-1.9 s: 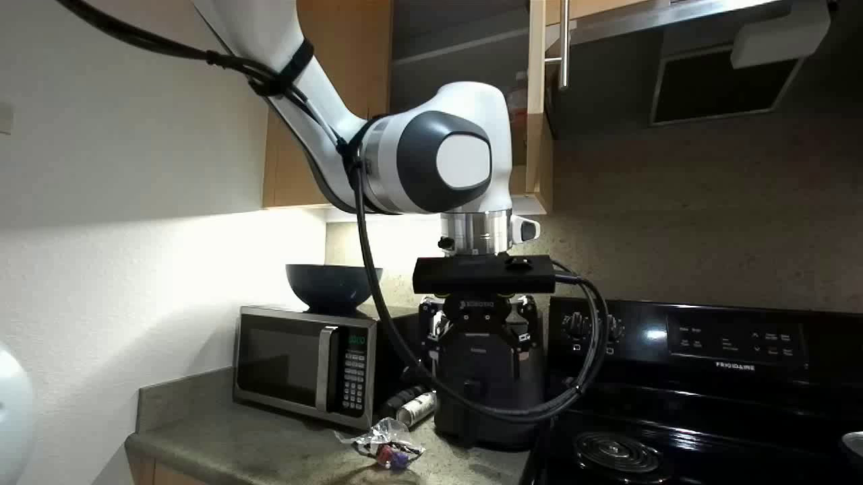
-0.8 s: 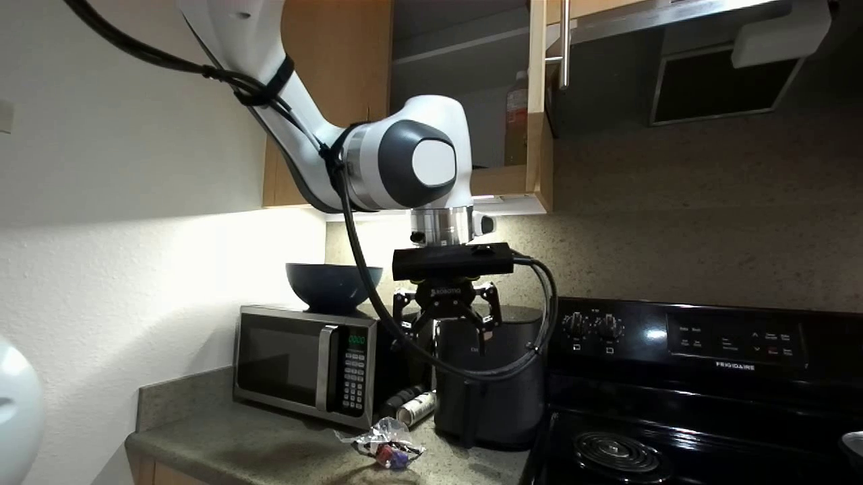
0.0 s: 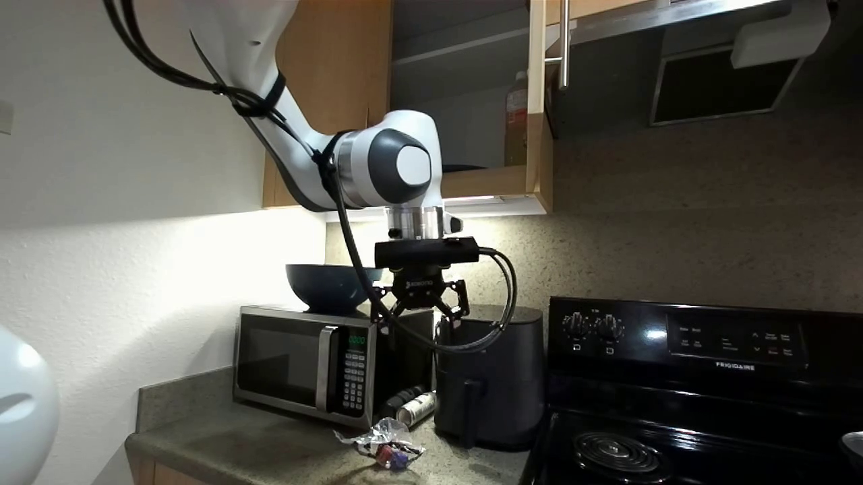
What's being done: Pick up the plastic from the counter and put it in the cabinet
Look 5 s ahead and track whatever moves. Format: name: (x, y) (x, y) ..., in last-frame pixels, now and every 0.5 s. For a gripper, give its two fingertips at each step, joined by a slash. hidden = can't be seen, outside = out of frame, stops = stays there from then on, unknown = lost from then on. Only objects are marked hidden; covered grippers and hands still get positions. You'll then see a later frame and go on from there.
crumpled clear plastic bag: (383, 445) (383, 445) (383, 445) (383, 445) (383, 445) (383, 445) (383, 445) (383, 445) (392, 445) (406, 436) (420, 385)
gripper: (450, 342)/(396, 347) (419, 368)/(368, 367) (418, 369)/(369, 367) (417, 381)/(378, 380) (409, 386)/(372, 382) (389, 414)/(357, 406) (389, 421)/(359, 412) (381, 449)/(362, 435) (395, 449)/(382, 439) (403, 450)/(399, 446) (409, 402)/(409, 402)

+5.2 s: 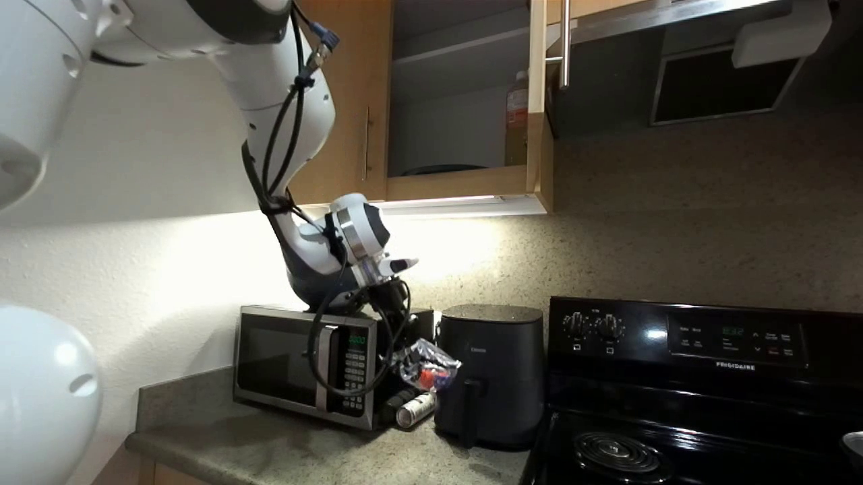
crumpled clear plastic bag: (426, 365) (432, 285) (433, 294) (444, 229) (453, 171) (456, 153) (458, 116) (453, 144) (453, 150) stops
gripper: (417, 363)/(417, 363) (422, 275)/(422, 275) (424, 282)/(424, 282) (435, 213)/(434, 213) (450, 160)/(450, 160) (454, 140)/(453, 140) (451, 101)/(451, 102) (447, 134)/(447, 134) (461, 136)/(451, 138) (475, 116)/(454, 124) (484, 114)/(462, 124)

